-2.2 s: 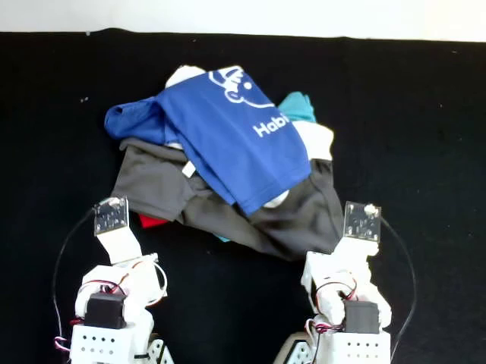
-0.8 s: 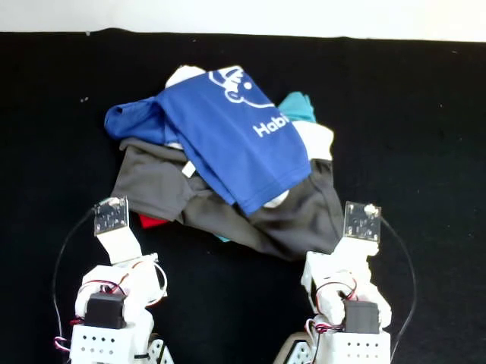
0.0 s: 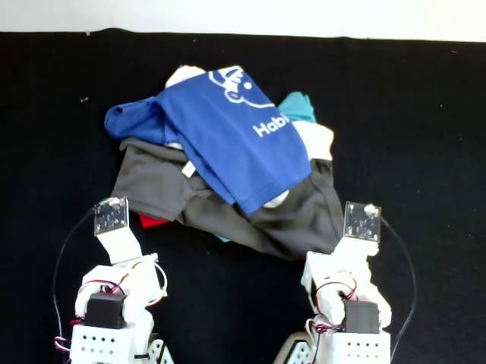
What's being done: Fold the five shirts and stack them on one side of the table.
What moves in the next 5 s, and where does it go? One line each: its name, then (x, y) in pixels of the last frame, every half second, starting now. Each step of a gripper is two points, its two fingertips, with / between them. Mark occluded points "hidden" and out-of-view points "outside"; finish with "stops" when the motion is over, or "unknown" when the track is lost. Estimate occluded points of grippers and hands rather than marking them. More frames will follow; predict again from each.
blue printed shirt: (220, 135) (220, 135) (220, 135) (220, 135) (220, 135) (216, 135) (171, 140) (40, 158) (6, 182) (20, 178) (32, 160)
white shirt: (245, 140) (245, 140) (245, 140) (245, 140) (245, 140) (243, 140) (210, 147) (85, 182) (29, 203) (23, 216) (14, 227)
dark grey shirt: (234, 197) (234, 197) (234, 197) (234, 197) (234, 197) (234, 197) (212, 204) (100, 231) (44, 243) (43, 244) (40, 246)
red shirt: (169, 163) (169, 163) (169, 163) (169, 163) (169, 163) (168, 163) (158, 161) (129, 158) stops
turquoise printed shirt: (241, 158) (241, 158) (241, 158) (241, 158) (241, 158) (241, 158) (235, 157) (213, 155) stops
left gripper: (134, 265)/(140, 264) (137, 265)/(142, 264) (137, 256)/(144, 253) (105, 240)/(140, 229) (116, 196)/(174, 185) (160, 146)/(212, 138) (127, 156)/(140, 153) (0, 201)/(0, 196) outside outside (70, 139)/(122, 126)

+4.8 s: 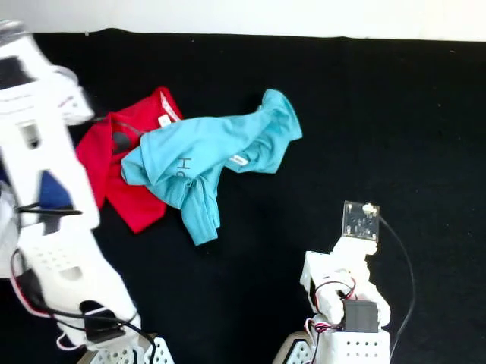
white shirt: (14, 226) (15, 229) (9, 238) (6, 245) (6, 246) (8, 245) (8, 248) stops
red shirt: (125, 158) (125, 158) (99, 158) (33, 169) (9, 174) (12, 174) (12, 174) (12, 174) (12, 174) (12, 174) hidden
turquoise printed shirt: (211, 155) (211, 155) (203, 153) (200, 152) (199, 152) (199, 152) (199, 152) (199, 152) (191, 156) (178, 164) (166, 180)
left gripper: (49, 133)/(104, 118) (100, 148)/(150, 139) (61, 152)/(69, 149) outside outside outside (80, 186)/(121, 176) (112, 165)/(147, 150) (120, 156)/(142, 142) (96, 164)/(107, 159) (83, 211)/(90, 211)
right gripper: (335, 265)/(329, 263) (335, 265)/(329, 263) (335, 265)/(329, 263) (335, 265)/(329, 263) (335, 265)/(329, 263) (335, 265)/(329, 263) (335, 265)/(329, 263) (334, 247)/(320, 245) (328, 226)/(309, 225) (320, 210)/(300, 213) (295, 169)/(273, 173)

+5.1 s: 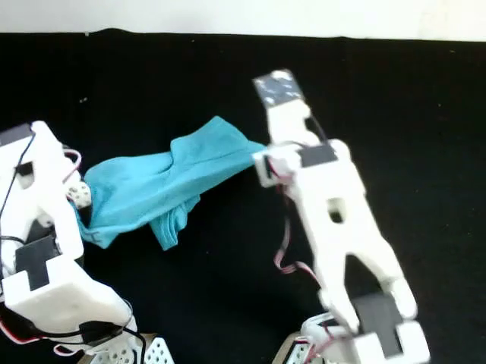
turquoise printed shirt: (164, 184) (158, 191) (157, 192) (157, 191) (187, 163) (232, 140) (267, 141) (275, 155) (267, 175) (267, 180) (267, 179)
left gripper: (82, 226)/(89, 226) (93, 251)/(100, 251) (95, 246)/(101, 246) (94, 233)/(101, 232) (109, 181)/(116, 180) (132, 145)/(140, 143) (143, 174)/(159, 173) (166, 190)/(190, 188) (200, 179)/(228, 175) (232, 179)/(254, 177) (244, 176)/(253, 177)
right gripper: (287, 157)/(265, 161) (236, 141)/(213, 146) (223, 138)/(206, 143) (221, 140)/(211, 143) (271, 88)/(264, 90) (341, 36)/(333, 37) (381, 32)/(373, 32) (386, 83)/(378, 83) (372, 165)/(365, 164) (367, 185)/(361, 184) (367, 187)/(360, 185)

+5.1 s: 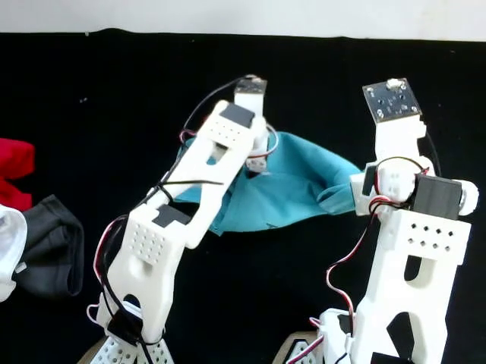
turquoise printed shirt: (267, 179) (277, 153) (287, 127) (281, 136) (282, 152) (276, 171) (260, 155) (249, 141) (251, 165) (256, 176) (257, 178)
left gripper: (246, 175)/(252, 177) (195, 129)/(202, 128) (143, 82)/(151, 79) (108, 83)/(116, 80) (64, 115)/(77, 111) (52, 134)/(68, 128) (85, 99)/(96, 94) (117, 83)/(125, 81) (128, 136)/(135, 134) (133, 176)/(140, 175) (138, 192)/(145, 191)
right gripper: (367, 187)/(360, 185) (405, 110)/(398, 110) (444, 34)/(436, 35) (466, 6)/(458, 7) (481, 43)/(477, 44) (484, 48)/(477, 49) (426, 16)/(417, 16) (358, 34)/(350, 35) (340, 108)/(333, 109) (345, 154)/(338, 154) (355, 184)/(349, 184)

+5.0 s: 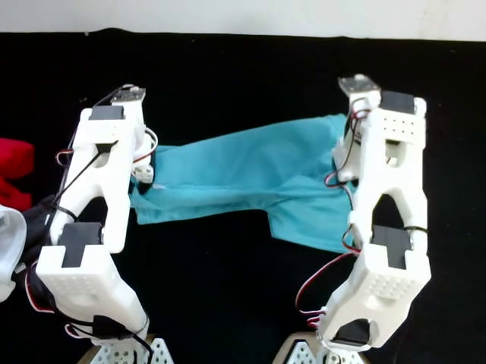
turquoise printed shirt: (257, 178) (255, 180) (254, 180) (255, 180) (257, 178) (261, 173) (265, 169) stops
left gripper: (138, 192)/(145, 191) (129, 170)/(153, 167) (129, 164)/(154, 161) (132, 151)/(148, 145) (137, 151)/(145, 150) (145, 160)/(152, 159) (153, 169)/(160, 168) (153, 183)/(161, 182) (149, 201)/(158, 201) (141, 209)/(152, 208) (152, 208)/(165, 209)
right gripper: (355, 184)/(349, 184) (355, 206)/(348, 205) (362, 190)/(343, 190) (341, 156)/(320, 158) (337, 148)/(327, 150) (361, 131)/(346, 131) (384, 114)/(366, 113) (385, 137)/(366, 135) (372, 185)/(354, 183) (364, 214)/(347, 212) (361, 218)/(344, 216)

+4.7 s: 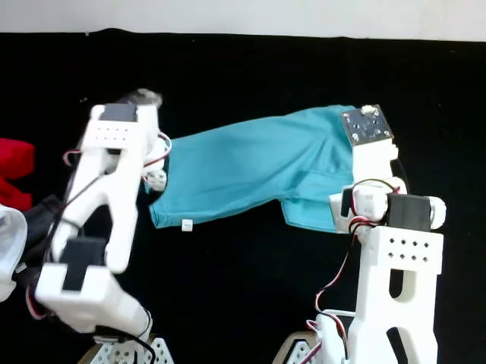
left gripper: (135, 205)/(148, 204) (163, 210)/(176, 212) (137, 188)/(145, 187) (133, 169)/(142, 166) (128, 150)/(139, 145) (128, 146)/(139, 142) (135, 167)/(145, 164) (142, 187)/(151, 187) (145, 195)/(153, 195) stops
right gripper: (364, 214)/(347, 212) (359, 221)/(342, 219) (355, 226)/(338, 225) (354, 228)/(337, 228) (352, 231)/(336, 230) (349, 224)/(332, 224) (343, 205)/(325, 206) (337, 185)/(317, 187) (331, 183)/(312, 186) (325, 193)/(309, 196) (329, 193)/(312, 195)

